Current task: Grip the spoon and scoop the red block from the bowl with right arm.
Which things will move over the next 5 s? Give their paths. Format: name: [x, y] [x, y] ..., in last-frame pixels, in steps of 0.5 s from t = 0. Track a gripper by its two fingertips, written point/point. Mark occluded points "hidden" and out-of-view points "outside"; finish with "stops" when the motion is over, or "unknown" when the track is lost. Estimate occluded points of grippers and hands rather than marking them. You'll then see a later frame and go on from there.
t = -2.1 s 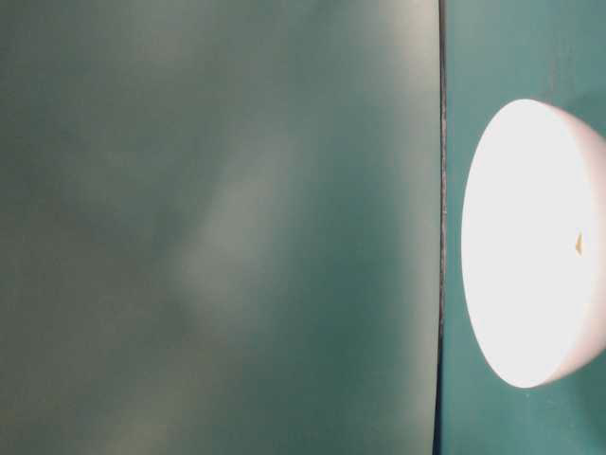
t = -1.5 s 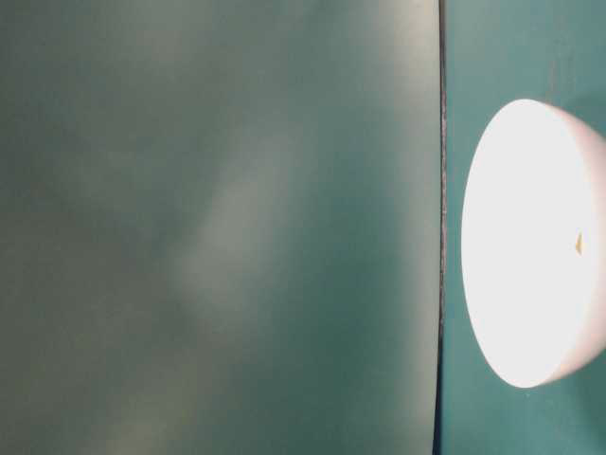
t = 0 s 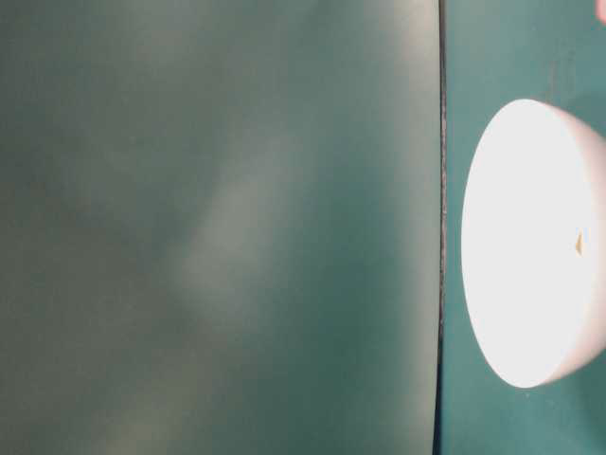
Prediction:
red plastic spoon: [602, 5] [436, 21] [272, 38] [277, 88] [323, 95] [358, 76] [395, 93] [449, 107] [497, 146] [527, 166] [533, 201]
small red block: [588, 245] [588, 245] [588, 245] [588, 245] [588, 245] [588, 245] [588, 245] [588, 245] [588, 245] [587, 252] [578, 289]
robot's right gripper: outside outside outside outside outside [247, 19]/[267, 22] [274, 63]/[288, 66] [343, 73]/[347, 76] [401, 114]/[397, 114] [442, 134]/[429, 132] [452, 184]/[438, 175]

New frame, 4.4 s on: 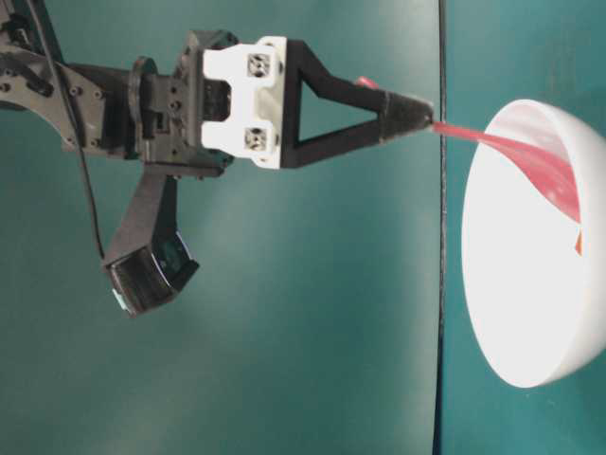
red plastic spoon: [525, 159] [537, 189] [518, 247] [511, 264] [482, 263] [440, 251] [404, 211] [436, 152] [510, 130] [531, 154] [542, 186]
small red block: [588, 245] [583, 278] [559, 329] [553, 343] [519, 342] [474, 333] hidden hidden [589, 249] [590, 253] [586, 275]
robot's right gripper: [433, 129]/[421, 128] [457, 167]/[442, 160] [444, 218]/[432, 204] [438, 238]/[427, 222] [402, 246]/[398, 227] [345, 234]/[350, 215] [317, 154]/[329, 141] [327, 96]/[340, 85] [419, 120]/[413, 106] [442, 127]/[432, 112] [458, 171]/[447, 151]

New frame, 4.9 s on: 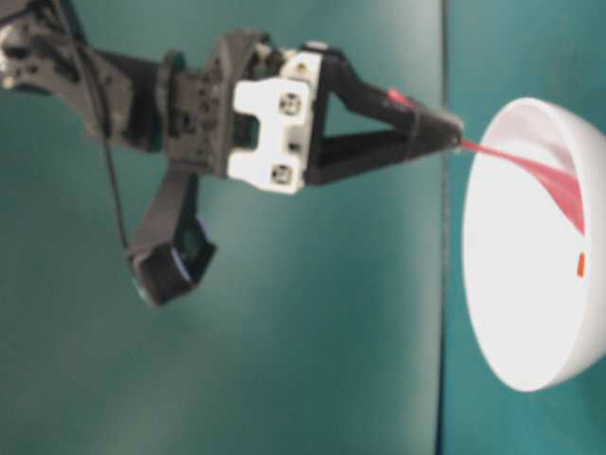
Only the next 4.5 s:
red plastic spoon: [544, 177] [536, 212] [536, 230] [537, 248] [538, 228] [531, 230] [489, 204] [335, 202] [227, 201] [225, 201]
small red block: [589, 266] [577, 303] [572, 319] [567, 335] [564, 320] [546, 309] [492, 272] [335, 261] [228, 259] [226, 260]
white bowl: [542, 245] [542, 245] [539, 258] [536, 272] [541, 245] stops
robot's right gripper: [459, 157]/[448, 139] [456, 194]/[447, 172] [441, 240]/[435, 214] [476, 219]/[466, 195] [482, 181]/[473, 163] [483, 160]/[476, 148] [453, 113]/[452, 109] [289, 98]/[311, 100] [153, 96]/[194, 99] [153, 96]/[194, 99]

